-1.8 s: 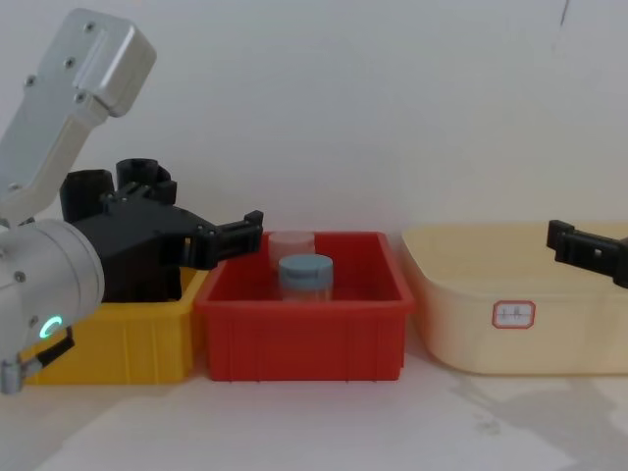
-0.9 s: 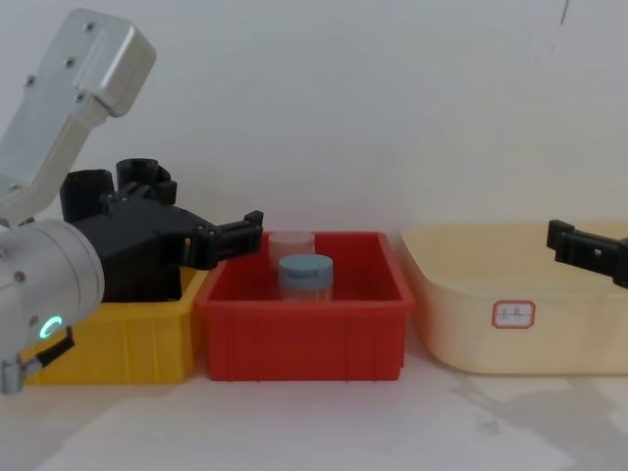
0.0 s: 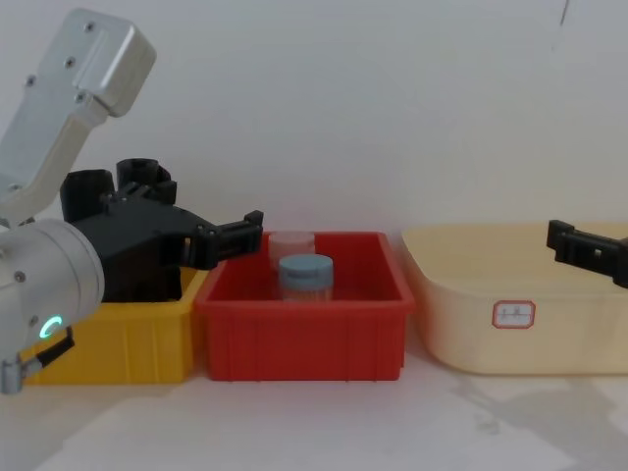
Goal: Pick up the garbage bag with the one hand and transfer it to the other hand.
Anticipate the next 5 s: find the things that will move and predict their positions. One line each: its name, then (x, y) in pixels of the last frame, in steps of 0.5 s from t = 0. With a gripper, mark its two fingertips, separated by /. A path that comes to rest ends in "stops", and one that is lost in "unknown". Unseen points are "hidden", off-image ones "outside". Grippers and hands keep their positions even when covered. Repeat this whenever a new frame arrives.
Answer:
black garbage bag roll: (94, 259) (94, 259) (94, 259) (94, 259) (94, 259) (94, 259) (95, 255) (96, 249) (102, 238) (159, 198) (236, 146)
left gripper: (257, 225)/(169, 191) (257, 225)/(169, 191) (257, 226)/(169, 192) (200, 240)/(107, 212) (150, 250)/(55, 228) (130, 242)/(44, 226) (122, 233)/(54, 220) (122, 223)/(79, 210) (130, 212)/(103, 198) (185, 171)/(163, 158) (260, 113)/(242, 106)
right gripper: (551, 234)/(626, 233) (551, 234)/(626, 233) (551, 234)/(626, 233) (551, 234)/(626, 233) (551, 234)/(626, 233) (551, 234)/(626, 233) (551, 234)/(626, 233) (551, 234)/(626, 233) (549, 230)/(626, 228) (542, 192)/(621, 178) (525, 154)/(599, 127)

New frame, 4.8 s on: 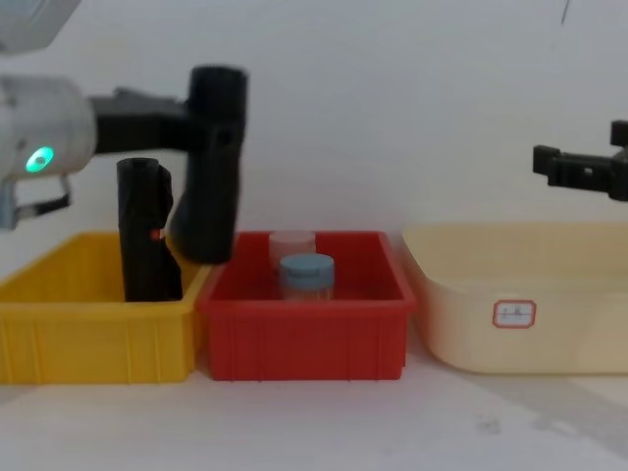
black garbage bag roll: (211, 165) (275, 119) (331, 83) (354, 91) (377, 98) (398, 101) (410, 109) (415, 116) (414, 120) (427, 120) (440, 121)
left gripper: (234, 135)/(216, 126) (299, 80)/(281, 76) (357, 37)/(338, 38) (380, 46)/(362, 46) (403, 54)/(386, 54) (425, 58)/(408, 59) (438, 64)/(422, 65) (444, 70)/(428, 71) (446, 73)/(430, 74) (457, 63)/(433, 65) (468, 53)/(437, 57)
right gripper: (536, 159)/(613, 133) (509, 146)/(577, 118) (481, 136)/(542, 108) (449, 142)/(512, 115) (416, 149)/(481, 124) (385, 158)/(448, 135) (360, 152)/(423, 135) (357, 153)/(410, 139) (368, 150)/(390, 144) (382, 151)/(403, 144) (396, 151)/(416, 144)

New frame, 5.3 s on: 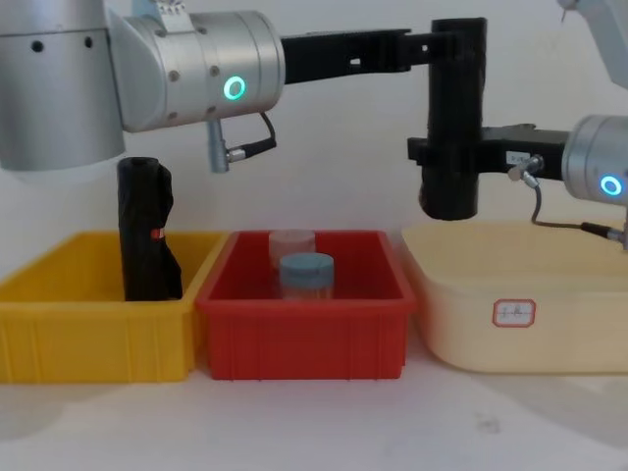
black garbage bag roll: (454, 120) (502, 142) (553, 255) (569, 274) (585, 294) (595, 305) stops
left gripper: (466, 45)/(434, 50) (401, 28)/(352, 30) (314, 20)/(235, 11) (281, 16)/(211, 8) (248, 12)/(188, 5) (227, 10)/(173, 3) stops
right gripper: (409, 149)/(430, 142) (453, 147)/(480, 136) (470, 156)/(529, 133) (450, 161)/(508, 133) (430, 165)/(486, 133) (389, 175)/(442, 140) (315, 193)/(366, 158) (262, 207)/(312, 172) (247, 220)/(299, 188) (245, 238)/(295, 208) (254, 259)/(301, 228)

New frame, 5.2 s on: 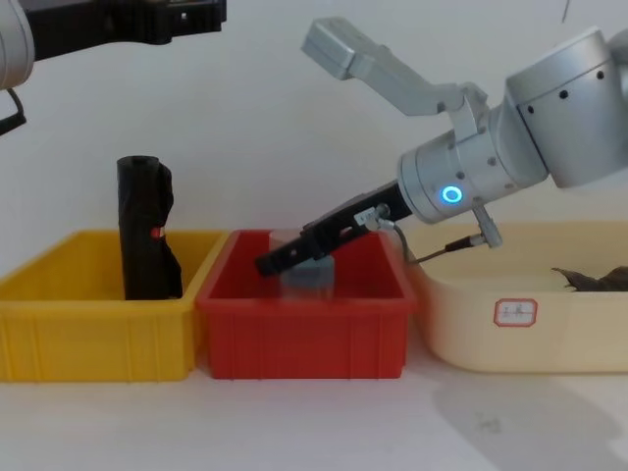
toothpick jar with blue lid: (306, 299) (306, 299) (312, 272) (342, 183) (421, 101) (463, 139) (470, 228) (472, 279) stops
right gripper: (258, 267)/(304, 235) (272, 282)/(301, 257) (280, 251)/(294, 235) (314, 153)/(328, 144) (396, 71)/(410, 64) (437, 111)/(452, 102) (439, 154)/(474, 137) (431, 138)/(488, 120) (428, 121)/(495, 108) (431, 112)/(503, 102) (434, 107)/(508, 98)

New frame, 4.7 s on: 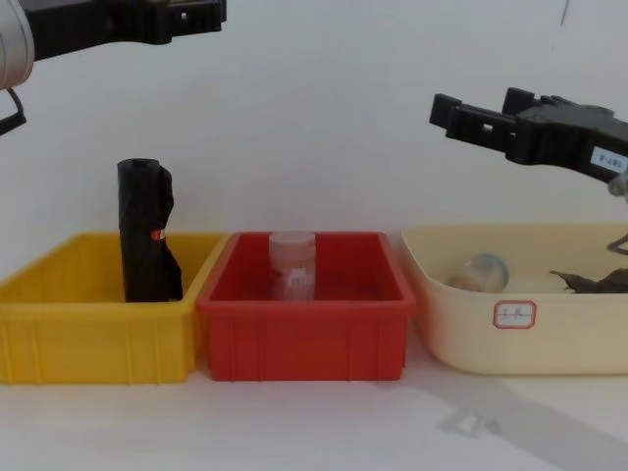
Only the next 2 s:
left gripper: (225, 10)/(171, 3) (225, 10)/(171, 3) (254, 11)/(196, 3) (284, 13)/(221, 3) (318, 34)/(253, 20)

